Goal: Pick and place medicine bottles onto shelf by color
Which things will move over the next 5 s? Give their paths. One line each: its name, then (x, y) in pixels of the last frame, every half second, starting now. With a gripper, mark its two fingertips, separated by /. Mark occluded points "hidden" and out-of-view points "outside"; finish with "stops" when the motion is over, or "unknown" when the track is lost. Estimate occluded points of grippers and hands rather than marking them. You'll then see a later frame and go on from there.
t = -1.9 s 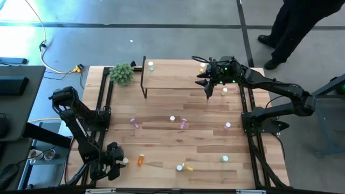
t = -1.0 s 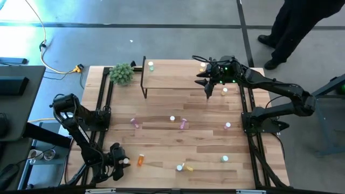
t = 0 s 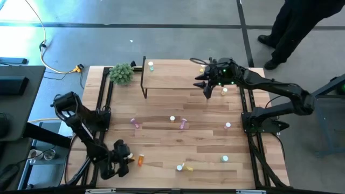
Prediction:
orange medicine bottle with white cap: (131, 157) (138, 146) (145, 132) (152, 121) (153, 120) (153, 120) (153, 120) (153, 120) (153, 119) (154, 115) (158, 113)
robot's left gripper: (134, 156)/(134, 159) (140, 146)/(141, 149) (148, 130)/(149, 133) (156, 119)/(157, 123) (157, 121)/(157, 124) (154, 121)/(154, 124) (152, 125)/(153, 128) (153, 123)/(153, 126) (156, 119)/(156, 122) (157, 115)/(157, 118) (160, 113)/(161, 116)
robot's right gripper: (193, 85)/(194, 80) (189, 95)/(190, 90) (185, 102)/(185, 96) (179, 104)/(179, 98) (171, 110)/(170, 104) (166, 115)/(165, 107) (160, 118)/(159, 110) (157, 120)/(156, 112) (156, 119)/(155, 111) (156, 116)/(155, 108) (156, 116)/(155, 108)

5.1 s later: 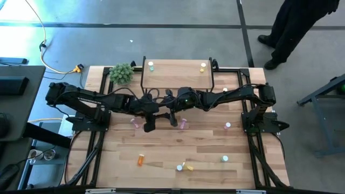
orange medicine bottle with white cap: (158, 112) (161, 112) (161, 112) (161, 112) (161, 112) (162, 109) (165, 94) (169, 78) (171, 60) (169, 61) (168, 63)
robot's left gripper: (160, 113)/(160, 117) (161, 114)/(161, 117) (161, 114)/(161, 117) (161, 114)/(162, 117) (161, 114)/(161, 118) (161, 112)/(162, 119) (159, 108)/(160, 115) (153, 106)/(154, 113) (149, 102)/(150, 109) stops
robot's right gripper: (156, 116)/(155, 108) (158, 117)/(157, 110) (158, 117)/(158, 111) (158, 116)/(158, 112) (158, 116)/(158, 112) (160, 112)/(160, 108) (165, 97)/(166, 93) (166, 77)/(167, 74) (171, 59)/(172, 56) (167, 59)/(169, 56) (166, 65)/(167, 62)

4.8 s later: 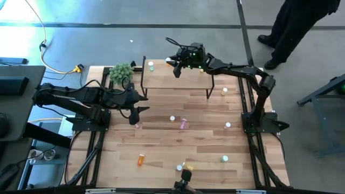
robot's left gripper: (148, 100)/(150, 107) (148, 100)/(150, 107) (148, 100)/(150, 107) (148, 100)/(150, 107) (148, 100)/(150, 107) (147, 101)/(148, 108) (145, 102)/(147, 109) (141, 108)/(144, 113) (140, 116)/(143, 121) stops
robot's right gripper: (167, 62)/(168, 60) (166, 66)/(167, 64) (166, 67)/(167, 64) (165, 67)/(167, 63) (166, 65)/(168, 61) (172, 70)/(174, 66) (173, 86)/(174, 80) (174, 99)/(174, 94) (180, 107)/(180, 101) (195, 118)/(195, 113) (206, 125)/(206, 119)

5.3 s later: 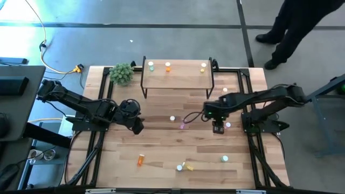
purple medicine bottle with white cap: (227, 126) (227, 126) (227, 126) (227, 126) (227, 126) (227, 126) (227, 126) (227, 126) (227, 126) (225, 125) (218, 121)
robot's right gripper: (215, 125)/(215, 120) (223, 119)/(225, 114) (231, 119)/(233, 113) (232, 121)/(232, 114) (229, 124)/(230, 117) (229, 126)/(230, 120) (228, 127)/(229, 121) (227, 128)/(228, 121) (227, 126)/(228, 123) (227, 127)/(227, 124) (218, 123)/(219, 119)

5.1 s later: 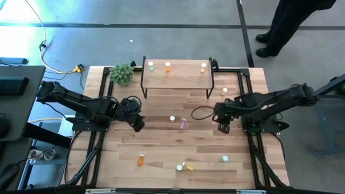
purple medicine bottle with white cap: (217, 120) (208, 105) (199, 88) (192, 73) (188, 70) stops
robot's left gripper: (141, 112)/(144, 117) (141, 108)/(144, 114) (141, 104)/(144, 108) stops
robot's right gripper: (217, 121)/(218, 117) (207, 107)/(208, 103) (201, 88)/(201, 84) (193, 71)/(194, 68) (189, 69)/(190, 65) (188, 69)/(187, 66) (188, 70)/(188, 67) stops

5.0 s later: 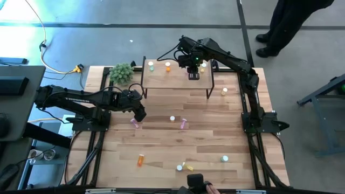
robot's left gripper: (140, 103)/(144, 108) (140, 103)/(144, 108) (140, 103)/(144, 108) (140, 103)/(144, 108) (140, 103)/(144, 108) (140, 103)/(144, 108) (140, 103)/(144, 108) (140, 103)/(144, 108) (140, 103)/(144, 108) (141, 104)/(144, 109) (141, 111)/(144, 116)
robot's right gripper: (189, 72)/(189, 67) (189, 72)/(189, 68) (189, 73)/(189, 67) (189, 71)/(189, 65) (188, 70)/(188, 64) (188, 69)/(188, 63) (188, 70)/(188, 64) (188, 70)/(188, 64) (187, 71)/(187, 65) (186, 76)/(186, 70) (189, 95)/(188, 89)

